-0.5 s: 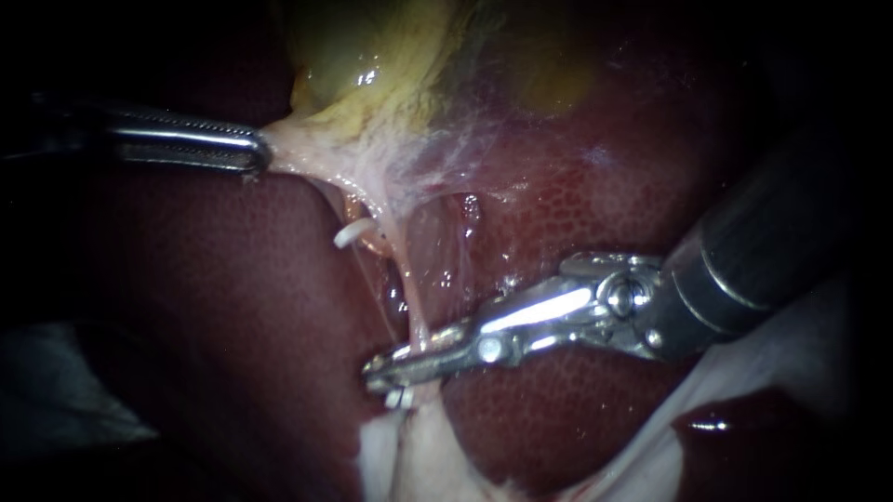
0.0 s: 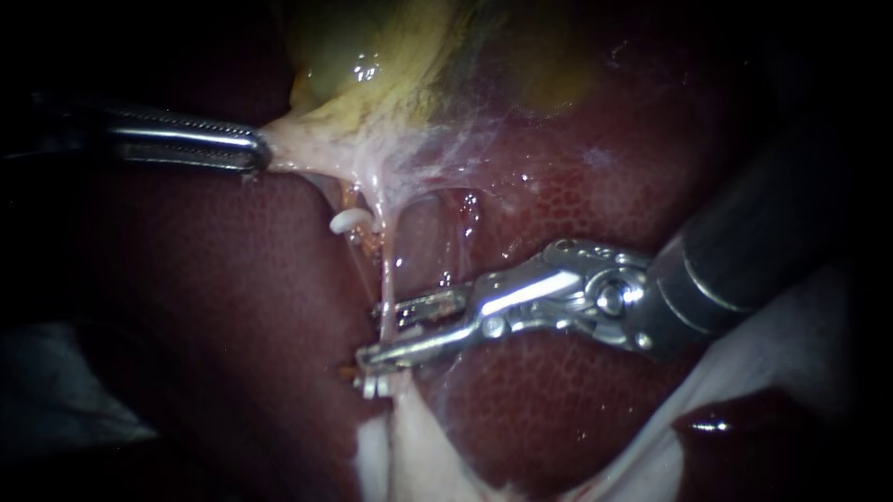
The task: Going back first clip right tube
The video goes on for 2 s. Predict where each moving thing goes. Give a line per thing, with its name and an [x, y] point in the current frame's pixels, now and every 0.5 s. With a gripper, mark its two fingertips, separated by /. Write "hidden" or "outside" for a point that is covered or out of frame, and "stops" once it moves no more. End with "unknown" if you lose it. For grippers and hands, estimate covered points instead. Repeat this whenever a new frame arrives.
white surgical clip: [395, 337] [414, 325] [402, 335] stops
right gripper: [374, 315]/[357, 358] [389, 296]/[386, 342] [421, 305]/[421, 372] [469, 271]/[471, 351] [526, 216]/[526, 305]

